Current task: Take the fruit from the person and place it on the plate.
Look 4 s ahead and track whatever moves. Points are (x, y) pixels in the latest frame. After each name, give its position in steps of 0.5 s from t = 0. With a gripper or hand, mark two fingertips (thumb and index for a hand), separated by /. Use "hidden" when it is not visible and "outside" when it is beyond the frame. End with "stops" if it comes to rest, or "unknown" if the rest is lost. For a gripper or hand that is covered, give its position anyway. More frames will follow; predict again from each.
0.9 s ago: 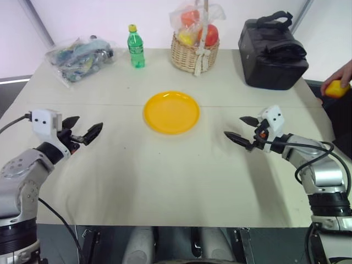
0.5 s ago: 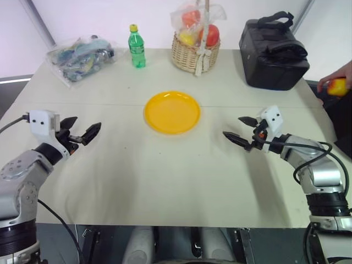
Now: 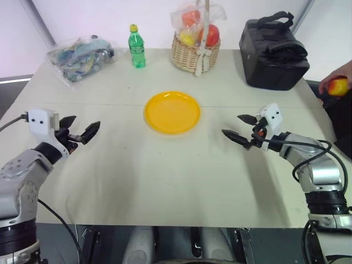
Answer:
yellow-red peach: (338, 87) (321, 73) (256, 70) (215, 69) (219, 70) (221, 69) (224, 70) (188, 92) (177, 107)
left gripper: (100, 121)/(76, 116) (101, 120)/(76, 114) (103, 108)/(80, 101) (117, 109)/(99, 92) (130, 109)/(115, 91) (129, 110)/(113, 94) (127, 112)/(110, 97) (117, 132)/(99, 120) (115, 136)/(95, 125)
right gripper: (221, 130)/(237, 116) (222, 130)/(237, 117) (222, 131)/(237, 117) (222, 131)/(237, 117) (224, 88)/(243, 80) (212, 75)/(232, 67) (207, 73)/(227, 65) (174, 95)/(192, 86) (166, 108)/(182, 97)
person's hand: (350, 87)/(321, 92) (332, 64)/(306, 78) (263, 58)/(239, 72) (220, 56)/(197, 69) (225, 56)/(200, 72) (227, 54)/(199, 72) (229, 49)/(220, 50) outside outside

